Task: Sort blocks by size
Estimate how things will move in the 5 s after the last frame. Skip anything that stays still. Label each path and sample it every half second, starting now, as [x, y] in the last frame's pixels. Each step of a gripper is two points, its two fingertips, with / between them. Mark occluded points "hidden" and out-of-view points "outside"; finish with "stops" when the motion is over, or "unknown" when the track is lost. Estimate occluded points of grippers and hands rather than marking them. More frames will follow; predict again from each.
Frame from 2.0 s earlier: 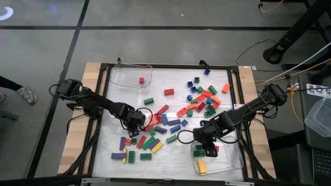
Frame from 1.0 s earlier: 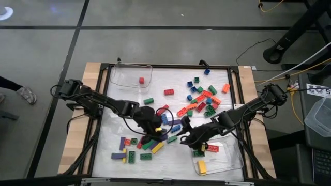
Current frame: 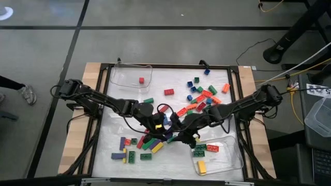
long purple block: [167, 136] [168, 137] [170, 138] [189, 145] hidden [202, 155] [198, 163] stops
robot's left gripper: [168, 136]/[167, 140] [168, 136]/[167, 140] [168, 136]/[166, 141] [157, 136]/[155, 142] [144, 138]/[143, 144] [135, 138]/[135, 144] [136, 137]/[135, 144] [135, 137]/[134, 144] [135, 137]/[135, 142] [142, 125]/[142, 129] [144, 89]/[144, 94]
robot's right gripper: [171, 141]/[167, 135] [168, 140]/[166, 137] [170, 140]/[169, 138] [191, 148]/[190, 146] [206, 156]/[205, 153] [205, 155]/[204, 149] [205, 156]/[204, 149] [205, 156]/[204, 149] [203, 153]/[202, 146] [196, 134]/[194, 127] [198, 117]/[198, 111]

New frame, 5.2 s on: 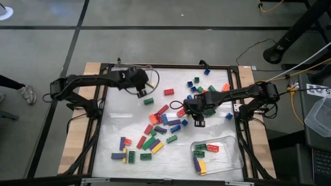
robot's left gripper: [143, 79]/[145, 83] [139, 72]/[142, 77] [139, 73]/[143, 78] [140, 75]/[144, 80] [140, 75]/[144, 80] [140, 75]/[144, 80] [140, 75]/[144, 80] [140, 75]/[144, 80] [140, 75]/[144, 80] [140, 73]/[144, 79] [133, 83]/[136, 89]
robot's right gripper: [195, 118]/[195, 112] [191, 117]/[191, 111] [190, 117]/[190, 112] [190, 116]/[190, 111] [190, 116]/[190, 110] [191, 113]/[192, 108] [191, 114]/[192, 108] [190, 115]/[191, 110] [190, 116]/[190, 110] [188, 115]/[188, 112] [159, 100]/[159, 95]

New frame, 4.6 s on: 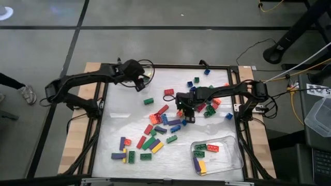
robot's left gripper: [140, 72]/[143, 78] [131, 87]/[134, 93] [131, 102]/[133, 108] [130, 124]/[131, 130] [131, 137]/[129, 144] [129, 139]/[127, 146] [129, 138]/[128, 145] [135, 133]/[135, 137] [142, 103]/[142, 107] [129, 72]/[131, 76] [127, 71]/[131, 75]
robot's right gripper: [186, 114]/[186, 111] [152, 94]/[153, 90] [144, 79]/[145, 75] [141, 80]/[143, 74] [144, 79]/[146, 72] [155, 77]/[157, 70] [171, 86]/[171, 79] [179, 120]/[178, 112] [180, 134]/[178, 127] [178, 137]/[176, 129] [176, 139]/[174, 132]

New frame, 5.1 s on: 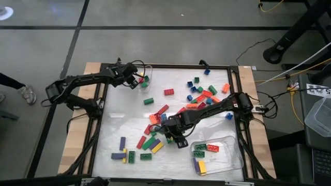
robot's left gripper: [127, 71]/[131, 76] [130, 73]/[135, 78] [137, 79]/[141, 85] [144, 99]/[145, 104] [142, 118]/[140, 123] [135, 132]/[133, 138] [127, 143]/[126, 148] [122, 152]/[123, 157] [128, 155]/[129, 161] [136, 157]/[134, 163] [148, 155]/[146, 162]
robot's right gripper: [176, 141]/[173, 133] [174, 142]/[171, 135] [173, 140]/[172, 137] [179, 138]/[178, 135] [194, 151]/[193, 148] [203, 163]/[202, 159] [204, 157]/[204, 154] [210, 153]/[209, 149] [209, 154]/[209, 147] [215, 162]/[215, 152] [215, 162]/[215, 152]

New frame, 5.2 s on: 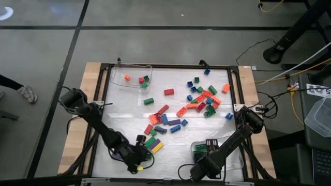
wide green brick: [146, 157] [146, 157] [147, 157] [149, 157] [159, 156] [179, 151] [195, 153] [197, 153] [199, 151] stops
robot's left gripper: [150, 153]/[148, 160] [148, 150]/[147, 157] [148, 151]/[147, 157] [147, 152]/[147, 157] [159, 156]/[159, 159] [179, 149]/[178, 152] [198, 154]/[197, 157] [199, 154]/[198, 159] stops
robot's right gripper: [215, 162]/[215, 152] [215, 162]/[215, 152] [215, 162]/[215, 152] [216, 162]/[215, 152] [205, 163]/[204, 153] [197, 160]/[195, 149] [195, 160]/[193, 149] [200, 162]/[198, 151] [203, 163]/[202, 152] [199, 156]/[198, 145] [199, 158]/[198, 147]

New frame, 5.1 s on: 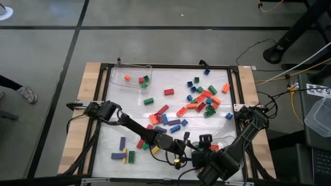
wide green brick: [199, 149] [199, 149] [199, 149] [199, 149] hidden [212, 154] stops
long purple block: [161, 130] [161, 130] hidden hidden hidden hidden [182, 134] [189, 142] [195, 155] [196, 163] [196, 162]
robot's left gripper: [201, 153]/[198, 161] [200, 151]/[197, 159] [172, 134]/[170, 142] [164, 126]/[163, 133] [162, 125]/[161, 131] [162, 127]/[162, 129] [171, 130]/[171, 131] [194, 141]/[193, 143] [200, 154]/[199, 157] [199, 146]/[197, 153] [176, 125]/[175, 132]
robot's right gripper: [200, 158]/[199, 147] [201, 158]/[200, 148] [198, 158]/[196, 148] [196, 150]/[194, 140] [194, 146]/[191, 136] [194, 142]/[191, 133] [204, 118]/[204, 109] [205, 113]/[206, 103] [204, 114]/[204, 105] [198, 123]/[196, 113] [184, 131]/[181, 122]

